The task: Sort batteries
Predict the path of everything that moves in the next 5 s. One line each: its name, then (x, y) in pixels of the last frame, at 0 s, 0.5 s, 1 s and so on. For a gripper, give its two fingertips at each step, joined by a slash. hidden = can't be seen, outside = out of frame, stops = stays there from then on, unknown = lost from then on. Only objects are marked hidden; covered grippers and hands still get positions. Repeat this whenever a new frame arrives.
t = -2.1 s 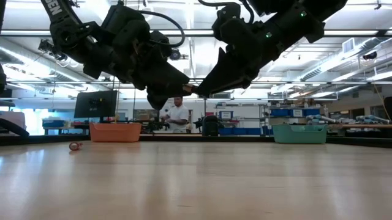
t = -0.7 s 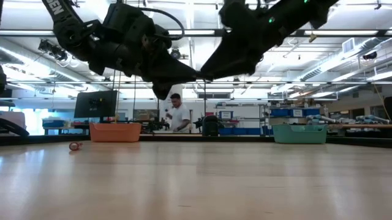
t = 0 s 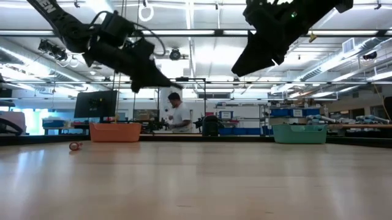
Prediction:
black and copper battery: (175, 85) (145, 107) (126, 122) hidden hidden hidden hidden hidden hidden hidden hidden
red and black battery: (75, 146) (75, 146) (75, 146) (75, 146) (75, 146) (76, 146) (77, 146) (78, 146) (94, 146) (105, 146) (116, 147)
robot's left gripper: (171, 84)/(172, 83) (143, 107)/(145, 107) (121, 119)/(123, 120) (117, 133)/(120, 133) (120, 120)/(124, 120) (130, 100)/(130, 100) (88, 113)/(88, 113) (76, 140)/(68, 141) (89, 141)/(74, 144) (112, 130)/(99, 133) (108, 141)/(109, 140)
robot's right gripper: (233, 72)/(238, 75) (233, 74)/(237, 76) (233, 74)/(237, 76) (233, 74)/(237, 76) (233, 74)/(237, 76) (234, 78)/(235, 78) (237, 90)/(237, 90) (235, 86)/(235, 87) stops

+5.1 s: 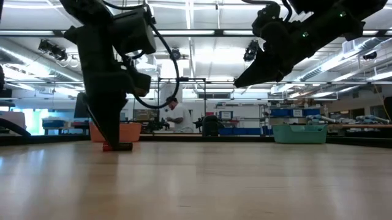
red and black battery: (118, 147) (118, 147) (118, 147) (172, 88) (180, 33) (189, 13) (202, 0) (211, 1) (211, 1) (222, 18) (247, 55)
robot's left gripper: (112, 144)/(114, 144) (115, 148)/(115, 149) (109, 153)/(108, 154) (172, 97)/(173, 96) (183, 37)/(183, 35) (190, 20)/(189, 17) outside (213, 4)/(213, 1) (213, 3)/(213, 0) (211, 27)/(213, 21) (194, 43)/(197, 41)
robot's right gripper: (236, 86)/(236, 86) (236, 86)/(236, 86) (236, 86)/(236, 86) (228, 72)/(228, 72) (213, 10)/(214, 15) outside/(211, 8) outside outside outside outside/(204, 0) (242, 50)/(244, 51)

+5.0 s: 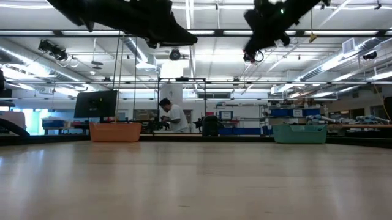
red and black battery: (247, 55) (277, 104) (293, 128) hidden hidden hidden hidden hidden hidden hidden hidden
robot's left gripper: (194, 43)/(197, 41) (189, 40)/(193, 38) (189, 40)/(192, 39) (191, 36)/(194, 34) (195, 36)/(195, 36) (184, 42)/(184, 42) (178, 44)/(178, 44) (163, 46)/(163, 46) (139, 47)/(139, 47) (124, 47)/(124, 47) (116, 51)/(116, 50)
robot's right gripper: (242, 50)/(244, 51) (275, 104)/(278, 104) (287, 131)/(290, 130) (287, 131)/(292, 130) (280, 117)/(281, 117) (233, 87)/(233, 87) (224, 85)/(224, 85) (247, 81)/(247, 81) (271, 59)/(270, 59) (284, 61)/(284, 61) (293, 59)/(293, 59)

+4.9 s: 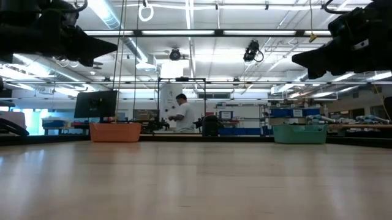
robot's left gripper: (117, 47)/(117, 47) (107, 53)/(107, 53) (108, 52)/(108, 52) (108, 56)/(107, 56) (108, 56)/(108, 56) (109, 62)/(109, 62) (109, 68)/(109, 67) (111, 76)/(111, 75) stops
robot's right gripper: (292, 58)/(292, 58) (300, 64)/(300, 64) (304, 50)/(304, 50) (315, 48)/(314, 48) (304, 63)/(304, 63) (298, 81)/(298, 81) (297, 74)/(297, 74) stops

